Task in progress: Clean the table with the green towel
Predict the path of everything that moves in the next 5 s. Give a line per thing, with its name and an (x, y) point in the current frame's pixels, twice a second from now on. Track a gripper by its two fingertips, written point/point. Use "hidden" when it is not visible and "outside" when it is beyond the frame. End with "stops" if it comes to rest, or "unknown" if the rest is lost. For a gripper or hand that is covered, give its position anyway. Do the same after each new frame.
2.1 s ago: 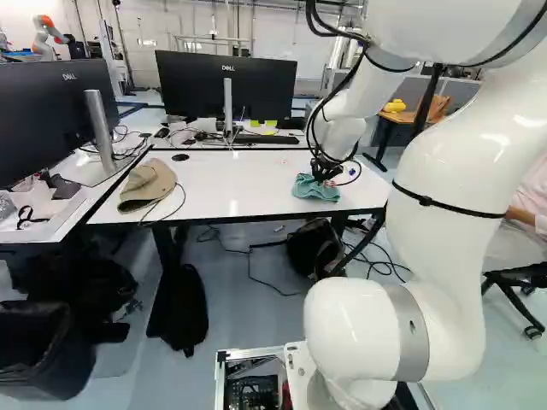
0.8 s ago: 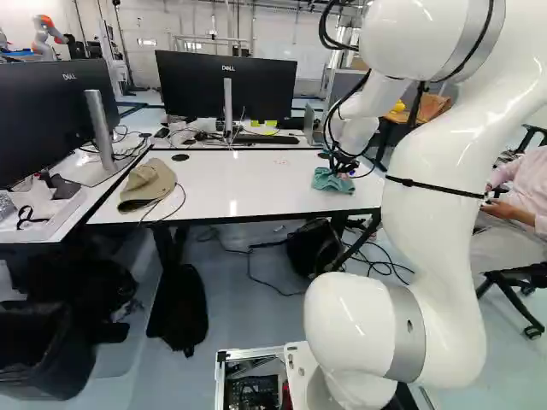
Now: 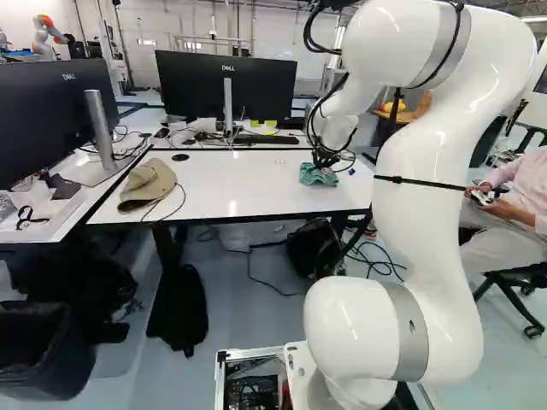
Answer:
green towel: (318, 175) (314, 178) (314, 184) (320, 187) (328, 187) (329, 182) (325, 178) (321, 176) (312, 174) (303, 176) (296, 182)
robot's right gripper: (317, 171)/(318, 171) (312, 174)/(313, 174) (313, 180)/(314, 180) (321, 184)/(323, 184) (331, 182)/(333, 183) (330, 177)/(331, 177) (325, 174)/(326, 174) (322, 169)/(323, 169) (312, 163)/(314, 163) (304, 165)/(305, 166) (296, 169)/(298, 170)

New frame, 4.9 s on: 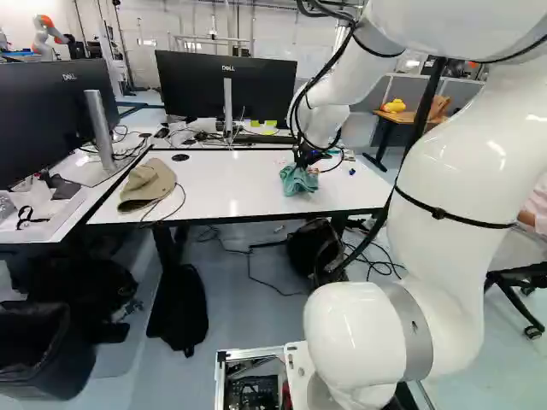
green towel: (297, 180) (291, 185) (287, 188) (286, 189) (287, 180) (287, 169) (287, 162) (287, 157) (286, 152) (284, 150) (284, 155)
robot's right gripper: (298, 168)/(300, 169) (291, 173)/(292, 173) (286, 176)/(287, 176) (286, 176)/(287, 176) (287, 168)/(288, 169) (287, 154)/(289, 155) (288, 150)/(289, 150) (288, 145)/(289, 146) (287, 141)/(288, 142) (284, 139)/(286, 140) (284, 145)/(285, 145)

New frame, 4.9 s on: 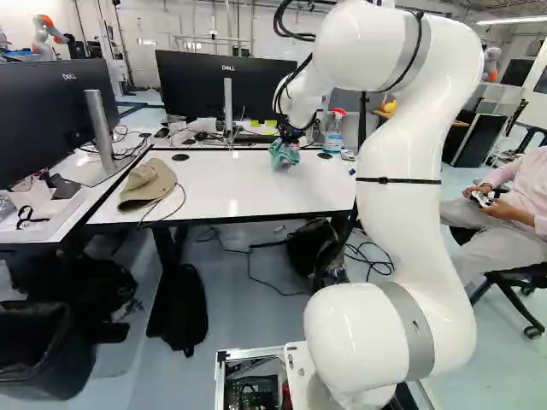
green towel: (284, 154) (283, 160) (283, 163) (283, 165) (283, 167) (284, 168) (287, 165) (289, 161) (284, 159) (281, 162) (280, 167)
robot's right gripper: (284, 144)/(285, 144) (283, 151)/(284, 151) (283, 154)/(284, 155) (283, 157)/(284, 157) (282, 161)/(283, 162) (282, 163)/(283, 163) (288, 161)/(289, 161) (291, 157)/(292, 157) (283, 155)/(284, 155) (279, 157)/(280, 158) (277, 162)/(278, 162)

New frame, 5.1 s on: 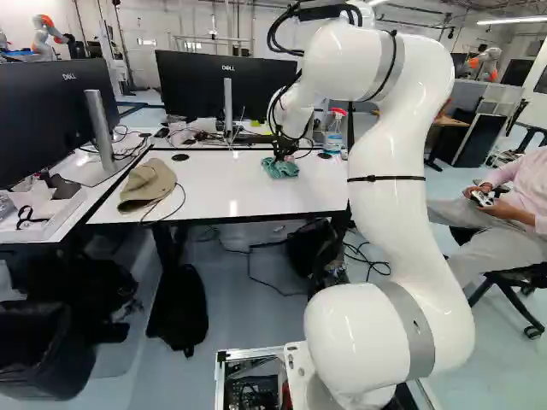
green towel: (279, 168) (284, 167) (289, 165) (291, 162) (286, 160) (283, 162) (284, 167) (287, 169) (287, 170) (284, 170) (283, 174)
robot's right gripper: (278, 163)/(279, 163) (285, 164)/(287, 165) (293, 162)/(294, 162) (292, 158)/(293, 158) (285, 155)/(286, 156) (279, 158)/(280, 158) (280, 162)/(281, 162) (288, 166)/(290, 166) (288, 163)/(289, 163) (283, 161)/(284, 161) (284, 166)/(285, 166)

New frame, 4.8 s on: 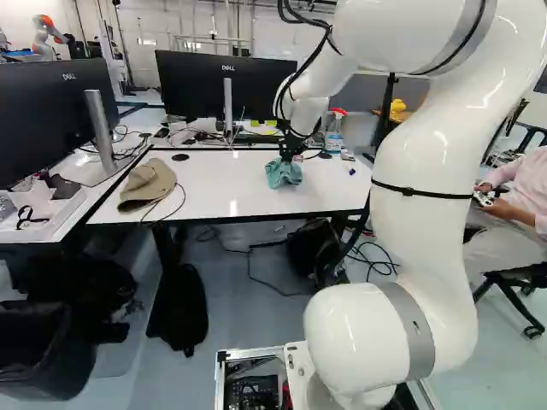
green towel: (283, 173) (284, 176) (284, 173) (285, 163) (284, 158) (283, 156) (282, 160) (282, 164) stops
robot's right gripper: (283, 164)/(285, 164) (284, 166)/(285, 166) (284, 163)/(286, 163) (286, 152)/(287, 152) (285, 148)/(286, 148) (283, 146)/(284, 146) (282, 152)/(283, 152) (281, 159)/(282, 159) (281, 162)/(282, 162) (281, 165)/(282, 165) (289, 163)/(290, 163)

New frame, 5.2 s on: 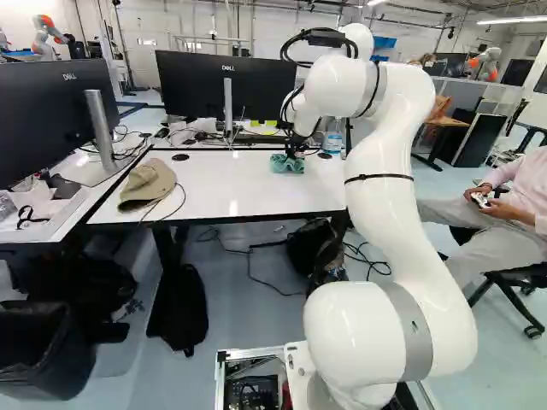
robot's right gripper: (289, 161)/(290, 162) (284, 157)/(285, 158) (278, 159)/(279, 159) (278, 163)/(279, 163) (284, 166)/(285, 167) (292, 165)/(293, 165) (289, 160)/(290, 161) (282, 158)/(283, 158) (276, 161)/(277, 161) (277, 165)/(278, 165) (284, 169)/(285, 169)

